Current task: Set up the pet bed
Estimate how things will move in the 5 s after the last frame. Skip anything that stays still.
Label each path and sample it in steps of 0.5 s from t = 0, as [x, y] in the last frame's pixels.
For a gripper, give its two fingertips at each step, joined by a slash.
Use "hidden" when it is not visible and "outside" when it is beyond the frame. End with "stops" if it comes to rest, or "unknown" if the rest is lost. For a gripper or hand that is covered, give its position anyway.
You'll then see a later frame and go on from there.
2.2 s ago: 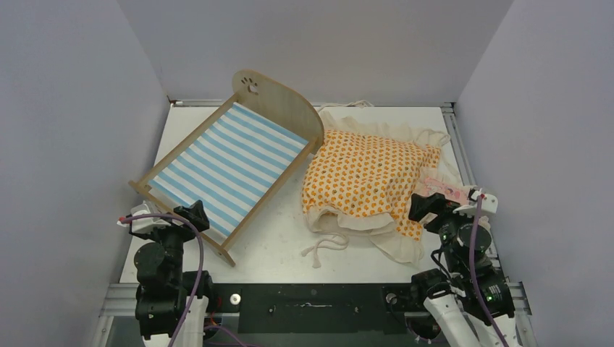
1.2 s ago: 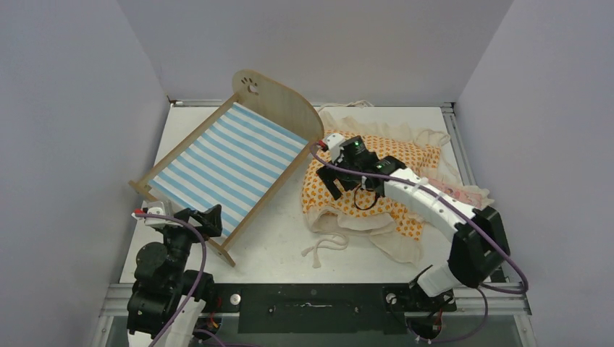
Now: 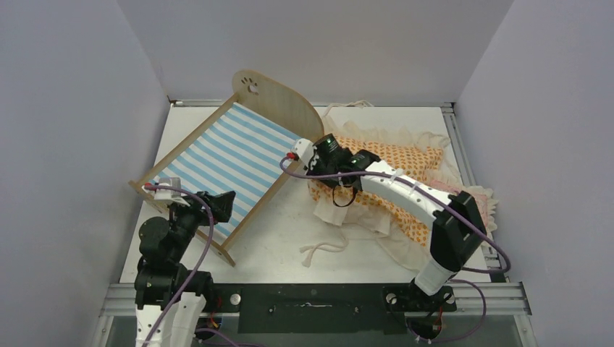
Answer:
wooden pet bed with striped base: [232, 165] [232, 165] [232, 165] [232, 165] [232, 165] [232, 165] [232, 165] [232, 165] [232, 165] [232, 165] [262, 160]
orange patterned cushion with ties: [380, 186] [340, 198] [336, 202] [326, 199] [286, 171] [220, 171] [151, 174] [199, 173] [244, 173] [244, 173] [271, 168]
robot's left gripper: [207, 191]/[233, 190] [242, 165]/[264, 175] [271, 153]/[287, 167] [292, 159]/[293, 161] [260, 123]/[262, 124] [148, 72]/[151, 73] [83, 68]/[87, 68] [247, 94]/[256, 101] [224, 94]/[260, 102] [188, 180]/[223, 174] [179, 190]/[215, 183]
robot's right gripper: [323, 178]/[325, 175] [305, 142]/[307, 139] [297, 160]/[299, 156] [295, 163]/[296, 160] [301, 163]/[317, 136] [314, 162]/[334, 138] [317, 171]/[336, 148] [324, 175]/[345, 153] [322, 159]/[345, 144] [312, 125]/[325, 116] [335, 127]/[338, 124]

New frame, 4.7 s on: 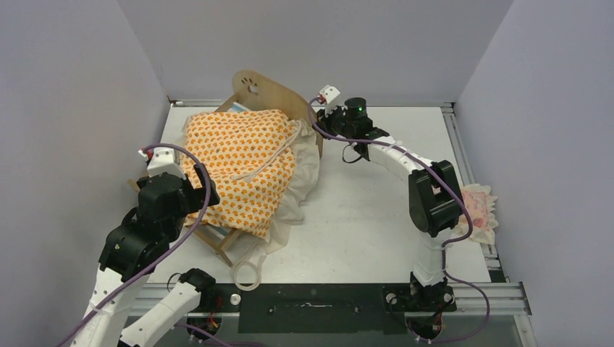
wooden pet bed with striped base: [232, 165] [290, 156] [311, 156] stops
orange patterned cushion with ties: [244, 173] [296, 163] [315, 160] [316, 160] [307, 161] [291, 161] [276, 164] [274, 172] [274, 173] [274, 171] [289, 156]
robot's left gripper: [178, 190]/[214, 182] [186, 187]/[221, 181] [219, 162]/[246, 158] [235, 162]/[252, 161] [250, 167]/[251, 167] [223, 99]/[225, 100] [224, 96]/[226, 97] [212, 135]/[215, 135] [221, 147]/[223, 147] [223, 152]/[225, 152] [221, 119]/[223, 119]
robot's right gripper: [315, 126]/[318, 123] [373, 124]/[379, 119] [373, 121]/[396, 110] [319, 184]/[335, 164] [308, 205]/[318, 187] [304, 189]/[306, 186] [295, 192]/[301, 185] [318, 141]/[339, 133] [310, 142]/[330, 137] [312, 138]/[315, 137] [357, 97]/[360, 96]

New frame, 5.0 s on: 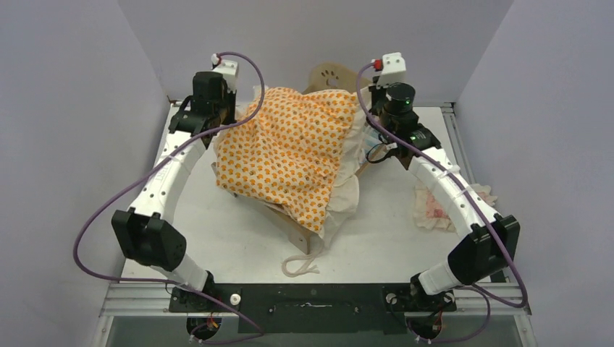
wooden pet bed with striped base: [312, 156] [312, 156] [312, 156] [312, 156] [312, 156] [312, 156] [312, 156] [319, 167] [328, 180] [309, 169] [299, 156]
orange patterned cushion with ties: [291, 153] [304, 153] [304, 153] [306, 152] [308, 151] [309, 151] [310, 151] [315, 161] [321, 174] [304, 163] [296, 152]
robot's left gripper: [228, 111]/[229, 111] [245, 85]/[266, 90] [212, 120]/[240, 120] [233, 142]/[253, 139] [251, 145]/[252, 145] [250, 112]/[255, 113] [222, 145]/[254, 140] [255, 200]/[274, 193] [241, 184]/[245, 183] [227, 153]/[232, 153] [225, 129]/[245, 130]
robot's right gripper: [377, 90]/[381, 90] [406, 112]/[419, 112] [345, 143]/[370, 133] [296, 203]/[310, 182] [295, 212]/[298, 208] [279, 200]/[284, 194] [317, 171]/[338, 157] [328, 186]/[347, 174] [316, 207]/[332, 194] [317, 203]/[334, 190] [341, 202]/[361, 191]

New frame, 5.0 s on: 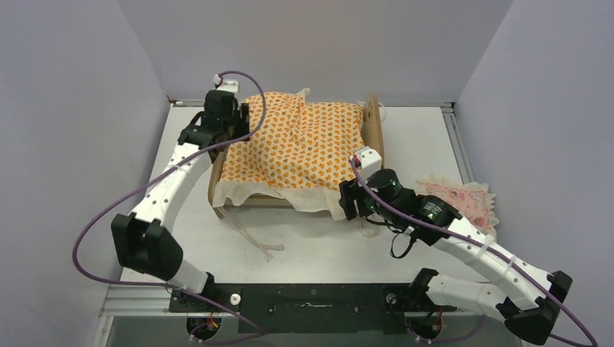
robot's left gripper: [224, 130]/[244, 131] [313, 175]/[337, 189] [335, 202]/[346, 211] [330, 190]/[332, 191] [320, 175]/[321, 176] [308, 161]/[309, 161] [299, 158]/[300, 159] stops
robot's right gripper: [340, 202]/[360, 191] [369, 220]/[387, 221] [369, 223]/[385, 228] [371, 222]/[386, 227] [365, 219]/[368, 220] [335, 183]/[338, 182] [339, 207]/[354, 201] [338, 221]/[347, 216] [332, 217]/[340, 213] [337, 215]/[340, 213] [347, 171]/[350, 169]

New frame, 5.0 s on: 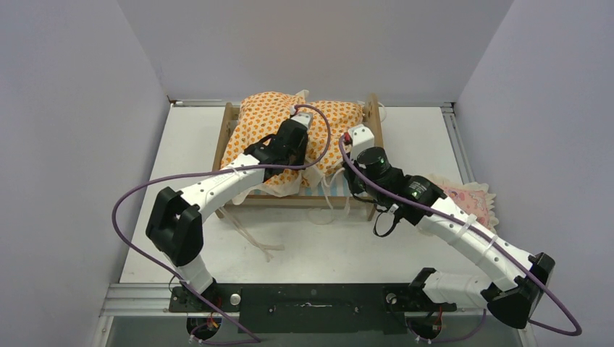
wooden pet bed with striped base: [299, 156] [299, 156] [299, 156] [299, 156] [302, 149] [305, 139] stops
orange patterned cushion with ties: [290, 144] [291, 145] [292, 146] [293, 147] [296, 142] [297, 134] stops
robot's left gripper: [299, 160]/[301, 160] [307, 162]/[308, 162] [317, 167]/[319, 168] [321, 170]/[322, 171] [314, 169]/[335, 176] [306, 171]/[330, 181] [307, 196]/[328, 208] [294, 199]/[317, 212] [288, 203]/[313, 215] [296, 206]/[320, 218] [322, 206]/[340, 218]
robot's right gripper: [345, 174]/[349, 172] [369, 150]/[373, 148] [367, 174]/[372, 172] [357, 181]/[381, 172] [379, 166]/[388, 165] [374, 141]/[390, 139] [368, 201]/[385, 205] [357, 187]/[371, 194] [354, 187]/[363, 192] [373, 210]/[375, 211] [383, 216]/[386, 218]

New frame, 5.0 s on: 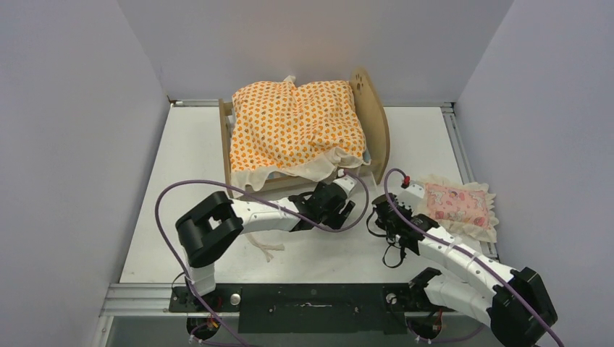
robot's left gripper: [323, 206]/[340, 218] [336, 214]/[337, 215] [380, 189]/[381, 190] [419, 120]/[421, 120] [382, 186]/[383, 186] [361, 213]/[362, 213] [376, 206]/[377, 207] [397, 182]/[398, 183] [372, 210]/[373, 211] [355, 204]/[367, 207] [366, 190]/[378, 189]
robot's right gripper: [383, 217]/[386, 218] [383, 218]/[386, 219] [389, 221]/[391, 222] [406, 219]/[408, 221] [405, 217]/[408, 219] [397, 218]/[400, 220] [388, 223]/[390, 224] [388, 222]/[391, 224] [389, 223]/[391, 225] [384, 217]/[387, 218] [381, 218]/[384, 219]

